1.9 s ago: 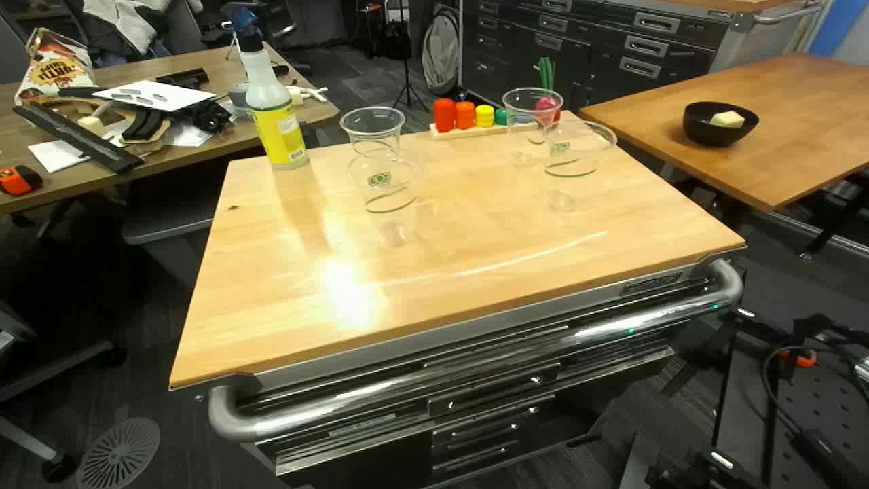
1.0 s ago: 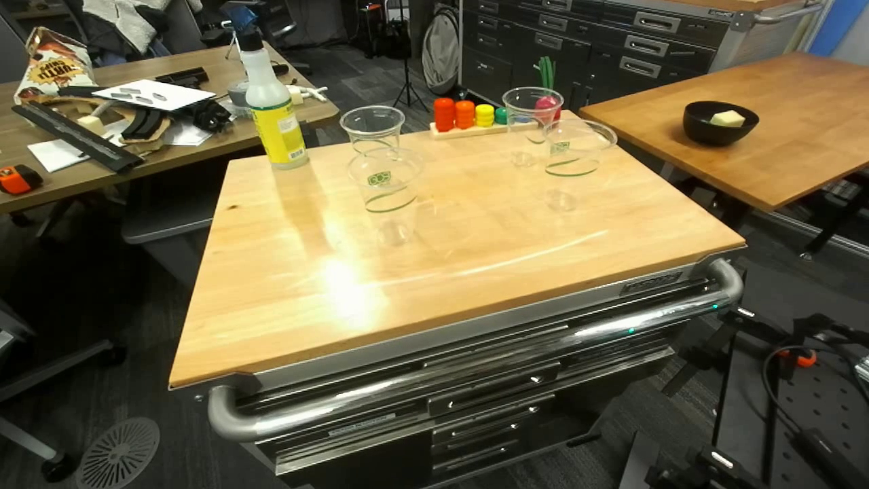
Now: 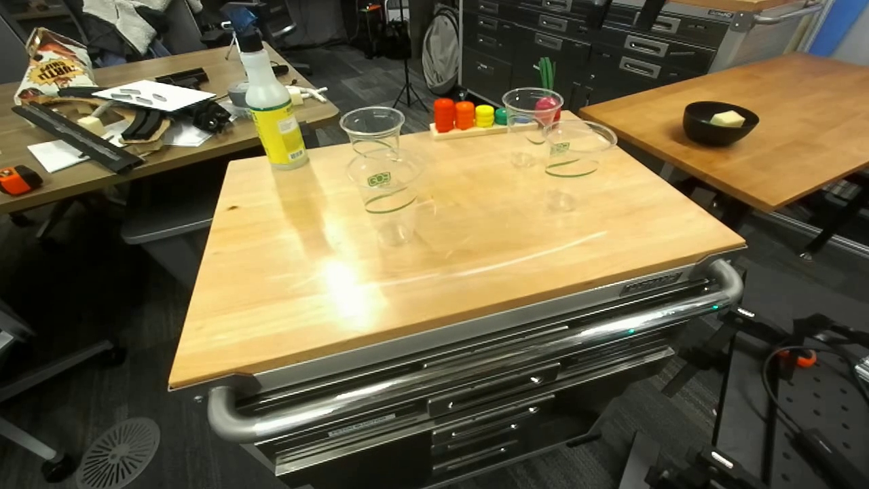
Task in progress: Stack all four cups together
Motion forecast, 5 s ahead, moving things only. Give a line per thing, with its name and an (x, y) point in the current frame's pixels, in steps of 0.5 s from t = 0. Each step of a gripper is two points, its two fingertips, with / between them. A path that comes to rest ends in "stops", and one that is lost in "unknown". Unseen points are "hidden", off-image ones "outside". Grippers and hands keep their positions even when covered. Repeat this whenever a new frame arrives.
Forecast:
clear plastic cup with green stripe: (530, 126) (530, 126) (530, 126) (531, 126) (529, 121) (517, 101) (531, 19) (589, 36) (590, 73) (585, 113) (571, 158)
black two-finger gripper: (592, 27)/(642, 30) (549, 76)/(602, 76) (535, 93)/(586, 93) (548, 101)/(573, 101) (554, 99)/(561, 99) (545, 72)/(551, 74) outside outside outside (621, 75)/(630, 75) (603, 92)/(631, 97)

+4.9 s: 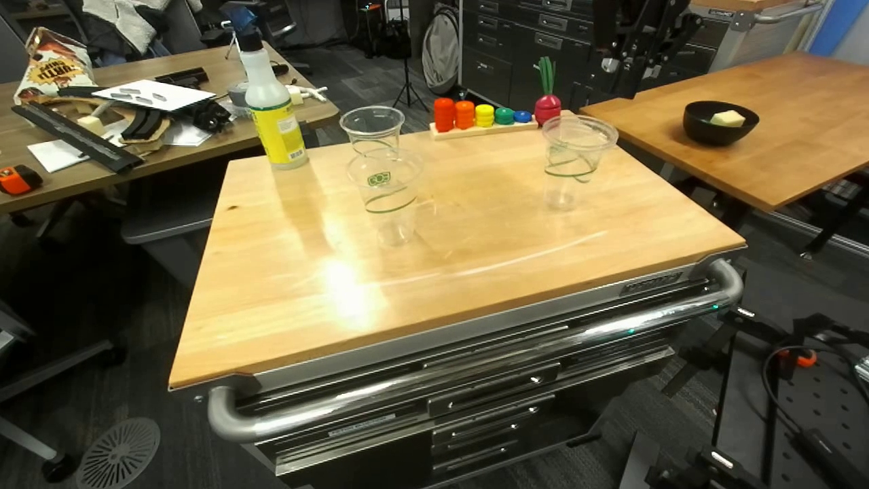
clear plastic cup with green stripe: (572, 158) (570, 159) (570, 159) (574, 153) (570, 141) (519, 97) (428, 45) (371, 61) (357, 61) (364, 73) (378, 122)
clear plastic cup with green stripe: (572, 164) (570, 164) (570, 164) (574, 160) (570, 148) (519, 104) (428, 52) (373, 68) (358, 67) (365, 79) (378, 127)
black two-finger gripper: (604, 91)/(627, 96) (598, 100)/(650, 105) (590, 127)/(637, 124) (593, 132)/(621, 128) (593, 121)/(601, 119) (577, 99)/(585, 98) outside (388, 27)/(396, 26) (372, 29)/(380, 28) (377, 41)/(385, 38) (376, 53)/(405, 48)

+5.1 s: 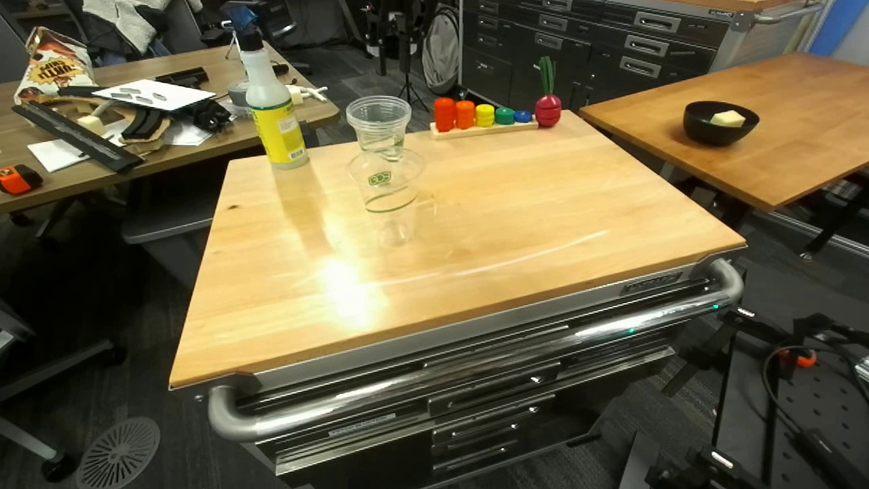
clear plastic cup with green stripe: (382, 137) (380, 137) (380, 137) (384, 137) (385, 132) (373, 102) (358, 37) (362, 32) (392, 101) (405, 133) (414, 156)
clear plastic cup with green stripe: (382, 143) (380, 143) (380, 143) (384, 143) (386, 138) (374, 107) (359, 43) (363, 40) (394, 108) (406, 140) (414, 163)
clear plastic cup with green stripe: (382, 148) (380, 148) (380, 148) (384, 148) (387, 143) (375, 112) (360, 49) (365, 47) (395, 115) (408, 147) (416, 168)
clear plastic cup with green stripe: (390, 197) (390, 197) (390, 197) (390, 197) (390, 197) (390, 197) (390, 197) (390, 197) (392, 195) (408, 195) (418, 196)
black two-finger gripper: (376, 56)/(411, 50) (377, 73)/(435, 66) (384, 103)/(439, 94) (397, 114)/(417, 110) (400, 113)/(408, 111) (387, 78)/(397, 77) outside outside (421, 73)/(430, 71) (429, 99)/(438, 96) (430, 121)/(443, 116)

